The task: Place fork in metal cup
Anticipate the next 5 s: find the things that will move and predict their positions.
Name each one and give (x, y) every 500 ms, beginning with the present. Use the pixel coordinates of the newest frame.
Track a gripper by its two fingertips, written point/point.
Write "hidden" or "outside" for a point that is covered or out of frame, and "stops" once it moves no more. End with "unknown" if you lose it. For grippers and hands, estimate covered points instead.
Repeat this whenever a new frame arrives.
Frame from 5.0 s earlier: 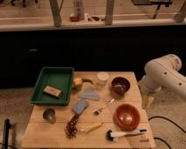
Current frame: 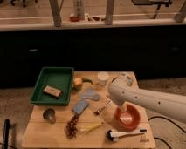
robot's right gripper: (124, 112)/(108, 98) (122, 112)/(106, 99) (119, 111)/(104, 98) (116, 111)/(100, 97) (111, 111)/(95, 98) (109, 112)/(93, 99) (106, 113)/(95, 104) (108, 114)/(98, 105) (109, 114)/(99, 106) (104, 110)/(101, 108) (103, 109)/(102, 108)

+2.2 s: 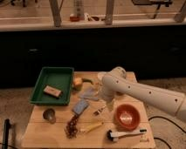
metal fork: (104, 108) (104, 108) (104, 108) (104, 108) (104, 108) (103, 108) (102, 107) (98, 106) (94, 105) (91, 104) (87, 103)
robot's right gripper: (109, 111)/(94, 98) (108, 113)/(93, 101) (106, 113)/(96, 105) (109, 114)/(99, 106) (107, 113)/(99, 106) (103, 109)/(102, 109) (103, 109)/(102, 108) (102, 108)/(101, 107) (101, 106)/(100, 105) (100, 104)/(99, 104) (96, 103)/(95, 103)

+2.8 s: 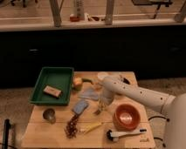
metal fork: (103, 107) (100, 106) (96, 105) (92, 104) (89, 104) (85, 103) (81, 102) (78, 101) (74, 100) (70, 99) (67, 98)
robot's right gripper: (103, 109)/(102, 108) (103, 109)/(102, 108) (102, 106)/(101, 106) (100, 105)/(99, 104) (98, 104)/(97, 104) (94, 103)/(93, 103) (89, 102)/(88, 102) (84, 101)/(83, 101) (77, 100)/(76, 100) (72, 99)/(70, 99) (67, 99)/(65, 99)

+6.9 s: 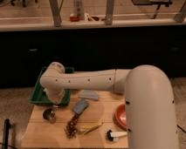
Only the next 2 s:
metal fork: (56, 105) (54, 106) (53, 107) (52, 107) (51, 108)
robot's right gripper: (57, 103)/(55, 103) (55, 104)/(54, 104) (54, 106)/(53, 105) (52, 106)/(51, 106) (51, 108)/(49, 108)

